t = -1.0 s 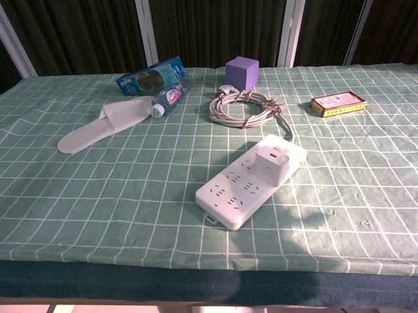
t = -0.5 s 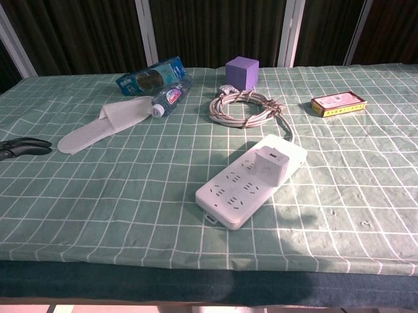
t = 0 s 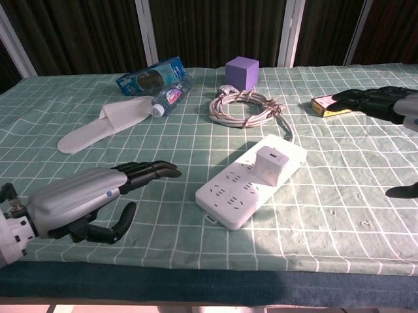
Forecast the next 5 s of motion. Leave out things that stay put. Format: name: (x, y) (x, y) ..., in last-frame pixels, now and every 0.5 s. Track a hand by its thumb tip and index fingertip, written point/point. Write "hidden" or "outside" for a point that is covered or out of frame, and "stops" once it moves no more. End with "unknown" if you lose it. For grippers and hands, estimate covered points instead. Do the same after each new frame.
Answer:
white charger plug: (272, 166) (272, 166) (270, 165) (266, 166) (264, 167) (263, 168) (263, 168) (263, 168) (263, 167) (272, 151) (359, 147)
white power strip: (251, 181) (251, 181) (249, 181) (245, 181) (244, 183) (242, 183) (242, 183) (243, 183) (245, 185) stops
left robot hand: (133, 204)/(181, 174) (204, 213)/(251, 186) (217, 219)/(262, 195) (210, 223)/(255, 200) (208, 225)/(253, 202) (207, 226)/(252, 203) (207, 226)/(253, 203) (209, 227)/(254, 203) (208, 230)/(255, 206) (209, 230)/(255, 206) (202, 216)/(249, 191)
right robot hand: (387, 193)/(328, 108) (330, 189)/(278, 115) (311, 192)/(256, 124) (292, 196)/(236, 135) (280, 196)/(228, 145) (274, 190)/(239, 155) (275, 188)/(248, 160) (274, 187)/(248, 161) (274, 188)/(248, 161) (282, 173)/(257, 143) (374, 165)/(339, 138)

